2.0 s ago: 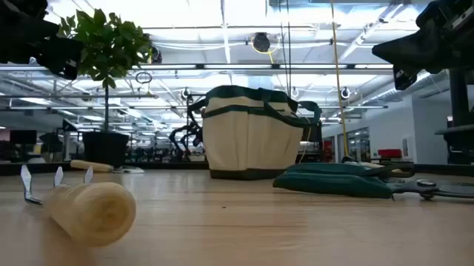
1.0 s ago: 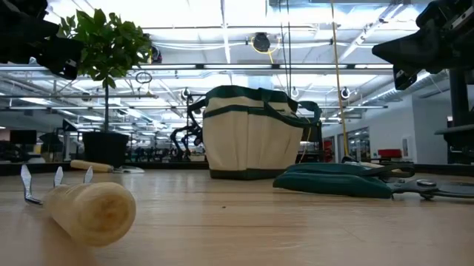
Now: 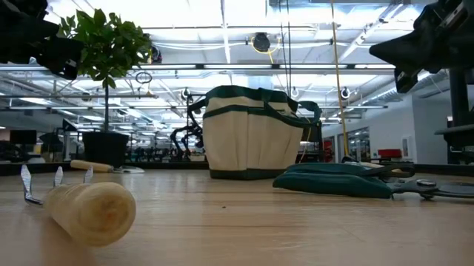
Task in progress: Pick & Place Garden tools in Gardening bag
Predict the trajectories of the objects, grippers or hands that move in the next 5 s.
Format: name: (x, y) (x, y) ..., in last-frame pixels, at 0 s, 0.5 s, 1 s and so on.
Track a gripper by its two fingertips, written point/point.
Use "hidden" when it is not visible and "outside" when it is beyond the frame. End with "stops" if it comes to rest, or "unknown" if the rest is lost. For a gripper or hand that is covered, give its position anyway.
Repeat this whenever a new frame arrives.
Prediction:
robot's left gripper: (80, 44)/(55, 29) (81, 42)/(55, 28) (100, 26)/(85, 7) (104, 51)/(92, 35) (103, 54)/(92, 38) stops
robot's right gripper: (371, 50)/(371, 50) (371, 48)/(371, 48) (373, 20)/(373, 20) (355, 9)/(355, 11) (312, 18)/(317, 22) (275, 56)/(279, 61) (259, 97)/(262, 100) (249, 119)/(252, 122) (245, 144)/(247, 145) (246, 165)/(248, 164) (247, 159)/(247, 159)

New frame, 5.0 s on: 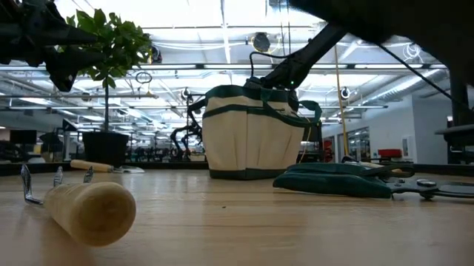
red and black gardening glove: hidden hidden (236, 45) (246, 64) (251, 80) (252, 90) (253, 97) (253, 102) hidden hidden hidden
robot's left gripper: (104, 56)/(95, 38) (104, 53)/(95, 35) (105, 42)/(95, 21) (105, 29)/(94, 7) (105, 25)/(94, 1) (105, 26)/(95, 3) (107, 29)/(98, 7) stops
robot's right gripper: (247, 159)/(247, 159) (239, 97)/(240, 97) (240, 39)/(240, 40) (254, 64)/(253, 64) (254, 90)/(252, 89) (259, 104)/(257, 103) (261, 105)/(259, 103) (264, 107)/(256, 100) (267, 105)/(258, 96) (268, 98)/(258, 87) (264, 85)/(255, 73)

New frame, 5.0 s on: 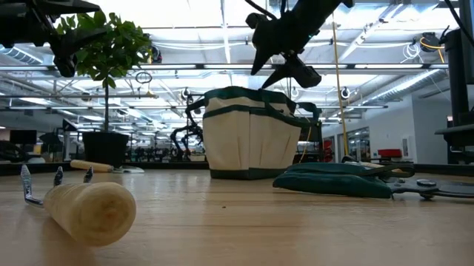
robot's left gripper: (107, 29)/(98, 7) (107, 29)/(98, 7) (107, 30)/(99, 8) (108, 32)/(101, 11) (108, 32)/(101, 11) (108, 32)/(101, 11) (108, 32)/(101, 11) (108, 32)/(101, 11) (108, 32)/(101, 11) (108, 25)/(101, 4) (105, 10)/outside
robot's right gripper: (264, 85)/(255, 73) (278, 64)/(274, 52) (316, 64)/(316, 56) (347, 87)/(351, 85) (370, 117)/(377, 114) (378, 141)/(388, 138) (374, 141)/(377, 138) (382, 142)/(366, 138) (381, 142)/(361, 137) (382, 141)/(362, 136) (388, 141)/(368, 137)

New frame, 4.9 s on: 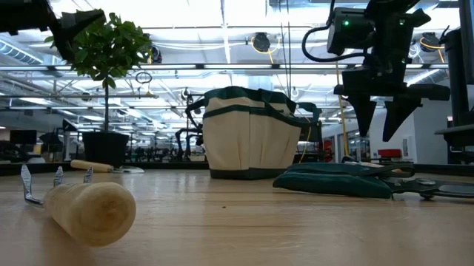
robot's left gripper: (104, 9)/outside outside outside outside outside outside outside outside outside outside outside
robot's right gripper: (385, 141)/(365, 136) (394, 141)/(373, 137) (389, 141)/(372, 137) (389, 141)/(372, 137) (389, 141)/(372, 137) (389, 141)/(373, 137) (390, 141)/(379, 137) (398, 141)/(394, 138) (403, 148)/(399, 145) stops

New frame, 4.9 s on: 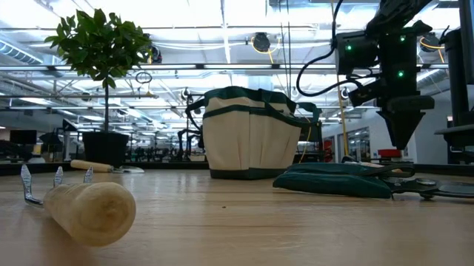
green spray bottle: hidden hidden hidden hidden hidden hidden (239, 12) (241, 29) (232, 55) (226, 71) (224, 77)
robot's left gripper: outside outside outside outside outside outside outside (210, 8)/(212, 4) (210, 28)/(211, 26) (208, 43)/(210, 41) (201, 46)/(203, 44)
robot's right gripper: (403, 148)/(399, 145) (402, 148)/(399, 145) (395, 148)/(392, 145) (395, 148)/(392, 145) (395, 148)/(392, 145) (396, 149)/(393, 146) (396, 149)/(393, 146) (395, 149)/(392, 146) (390, 150)/(386, 146) stops

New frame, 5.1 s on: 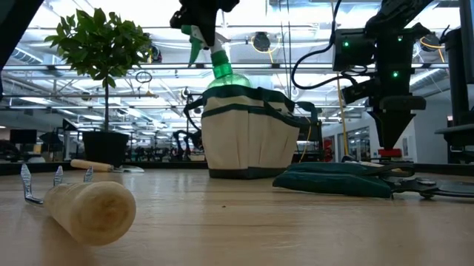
green spray bottle: (224, 78) (230, 100) (228, 106) (226, 111) stops
robot's left gripper: (204, 49)/(207, 46) (214, 74)/(216, 72) (219, 76)/(224, 72) (214, 71)/(222, 62) (193, 36)/(203, 26) (186, 42)/(199, 36) (130, 62)/(148, 62) (78, 83)/(94, 85) (75, 116)/(91, 118) (103, 132)/(117, 133) (101, 130)/(117, 136)

